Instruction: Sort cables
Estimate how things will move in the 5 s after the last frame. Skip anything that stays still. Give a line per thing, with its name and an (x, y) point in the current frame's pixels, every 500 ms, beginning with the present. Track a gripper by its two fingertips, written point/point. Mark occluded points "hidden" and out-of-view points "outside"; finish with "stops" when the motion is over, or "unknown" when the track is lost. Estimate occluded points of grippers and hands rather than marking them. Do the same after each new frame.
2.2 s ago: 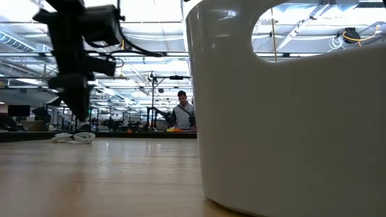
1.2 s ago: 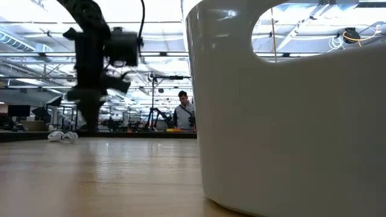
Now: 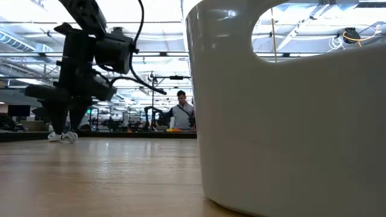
white coiled cable: (63, 137) (51, 137) hidden hidden hidden hidden hidden hidden hidden hidden hidden
robot's left gripper: (70, 128)/(55, 132) (65, 141)/(58, 144) (131, 86)/(132, 86) outside outside outside outside (256, 35)/outside (176, 71)/(176, 54) (108, 23)/(103, 12) (95, 23)/(90, 12)
robot's right gripper: outside outside outside outside outside outside outside outside outside (299, 76)/(300, 76) (338, 114)/(335, 116)

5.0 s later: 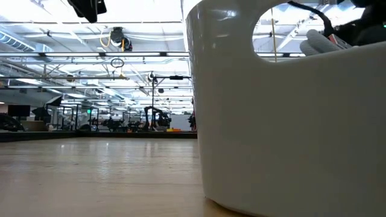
white plastic basket: (289, 112) (289, 112) (289, 112) (277, 110) stops
gray cable with red tag: (327, 46) (327, 46) (327, 46) (306, 38) (306, 38) (306, 38) (306, 38) (307, 37) (309, 36) stops
purple-gray cable bundle: hidden hidden hidden hidden (268, 35) (321, 19) (329, 17) hidden hidden hidden hidden
robot's left gripper: (95, 23)/(90, 12) (92, 33)/(88, 23) (93, 35)/(89, 25) (98, 32)/(94, 22) (100, 31)/(97, 20) (109, 31)/(109, 22) (135, 40)/(140, 32) (143, 43)/(149, 34) (139, 41)/(145, 30) (138, 40)/(144, 29) (136, 38)/(141, 27)
robot's right gripper: (338, 114)/(335, 116) (342, 114)/(333, 118) (339, 151)/(328, 151) (318, 154)/(317, 153) (271, 47)/(271, 49) (349, 33)/(344, 36) (357, 25)/(350, 28) (338, 47)/(329, 50) (320, 52)/(307, 56) (334, 16)/(291, 38) outside

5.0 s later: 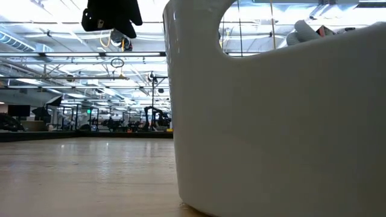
white plastic basket: (277, 110) (277, 110) (277, 110) (255, 110) stops
gray cable with red tag: (310, 35) (310, 35) (310, 35) (270, 30) stops
robot's left gripper: (136, 38)/(141, 27) (132, 35)/(135, 23) (119, 26)/(119, 11) (113, 21)/(113, 5) (116, 22)/(116, 7) (133, 8)/outside outside outside outside outside outside

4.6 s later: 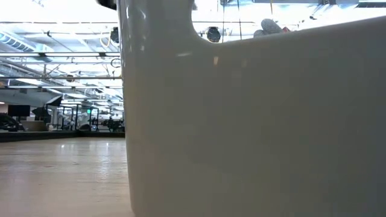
light blue coiled cable: hidden hidden (11, 9) (9, 22) (8, 33) hidden hidden hidden hidden hidden hidden

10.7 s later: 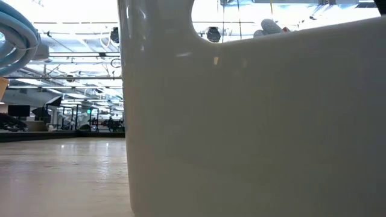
light blue coiled cable: (17, 40) (17, 40) (17, 40) (17, 40) (17, 40) (16, 40) (15, 42) (14, 46) stops
robot's right gripper: outside outside outside outside (62, 11)/(62, 11) (30, 28)/(30, 28) (1, 10)/(1, 10) outside outside outside/(32, 8) (2, 13)/(37, 61)

